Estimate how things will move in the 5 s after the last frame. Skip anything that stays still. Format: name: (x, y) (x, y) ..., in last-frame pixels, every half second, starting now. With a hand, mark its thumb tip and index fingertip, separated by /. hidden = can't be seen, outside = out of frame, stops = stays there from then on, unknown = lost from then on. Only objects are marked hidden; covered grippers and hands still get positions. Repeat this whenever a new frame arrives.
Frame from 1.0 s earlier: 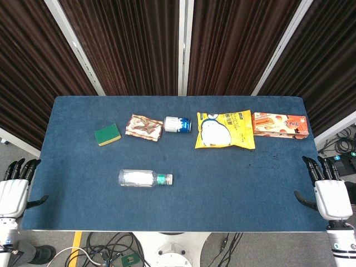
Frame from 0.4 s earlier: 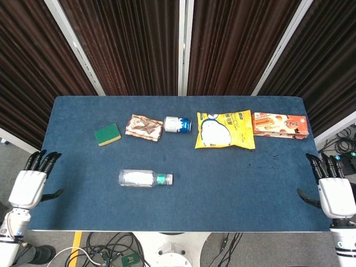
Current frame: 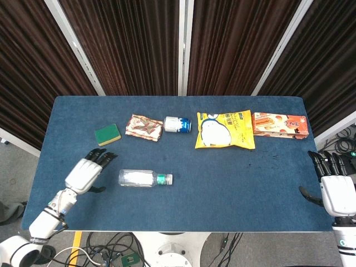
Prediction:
clear plastic bottle: (144, 179) (144, 179) (145, 178) (152, 177) (161, 175) (163, 176) (166, 176) (168, 177) stops
white bottle cap: (170, 179) (170, 179) (171, 178) (178, 176) (188, 175) (190, 175) (194, 176) (196, 177) stops
left robot hand: (106, 188)/(117, 155) (124, 188)/(137, 162) (135, 188)/(144, 167) (144, 186)/(149, 167) (155, 185)/(159, 166) (157, 186)/(161, 166) (160, 186)/(165, 166) (162, 187)/(166, 167) stops
right robot hand: (300, 187)/(309, 151) (300, 188)/(309, 153) (295, 186)/(301, 153) (268, 180)/(267, 155) (230, 182)/(219, 162) (223, 184)/(213, 164) (210, 188)/(199, 169) (208, 188)/(197, 170) (207, 190)/(196, 171) stops

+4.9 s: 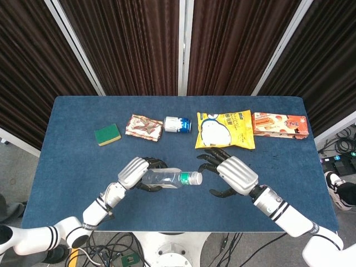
clear plastic bottle: (169, 178) (170, 179) (170, 179) (170, 179) (171, 176) (172, 175) (172, 176) (171, 177) (145, 167) (139, 166) (135, 165)
white bottle cap: (197, 179) (198, 179) (198, 179) (198, 179) (198, 172) (199, 170) (201, 169) (205, 166) (219, 168) (214, 172) (210, 175)
left robot hand: (162, 187)/(167, 168) (162, 188)/(168, 169) (162, 189)/(168, 169) (162, 189)/(168, 169) (165, 188)/(169, 166) (166, 188)/(169, 166) (166, 189)/(170, 166) (164, 189)/(167, 167) (137, 177)/(142, 158) (121, 177)/(125, 148) (111, 176)/(115, 141)
right robot hand: (210, 191)/(199, 171) (210, 188)/(200, 169) (209, 190)/(198, 172) (209, 190)/(198, 172) (204, 183)/(193, 165) (201, 178)/(192, 163) (202, 177)/(195, 162) (206, 174)/(200, 160) (219, 175)/(214, 162) (215, 179)/(209, 166) (212, 181)/(206, 169)

